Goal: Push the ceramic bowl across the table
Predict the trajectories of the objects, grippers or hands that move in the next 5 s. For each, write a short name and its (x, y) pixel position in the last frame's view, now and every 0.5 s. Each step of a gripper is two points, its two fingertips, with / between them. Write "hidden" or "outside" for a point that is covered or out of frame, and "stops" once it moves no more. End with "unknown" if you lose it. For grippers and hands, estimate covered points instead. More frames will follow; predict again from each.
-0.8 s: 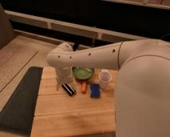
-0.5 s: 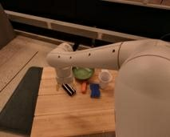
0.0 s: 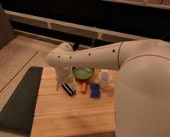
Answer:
robot's right gripper: (59, 90)/(76, 89) (59, 90)/(76, 89) (59, 90)/(76, 89) (59, 90)/(76, 88) (73, 82)/(88, 80) (85, 71)/(99, 71) (95, 64)/(108, 66) (99, 66)/(102, 66) (100, 67)/(101, 67) (100, 69)/(101, 69) (99, 69)/(100, 69)

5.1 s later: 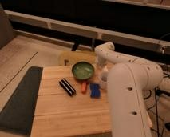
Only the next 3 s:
green ceramic bowl: (83, 71) (83, 71) (80, 71) (77, 72) (75, 73) (72, 74) (69, 74)
robot's right gripper: (98, 69)/(99, 69) (96, 69)/(97, 69) (92, 69)/(93, 69) (89, 68)/(90, 68) (87, 68)/(87, 68) (83, 68)/(84, 68) (80, 68)/(81, 68)

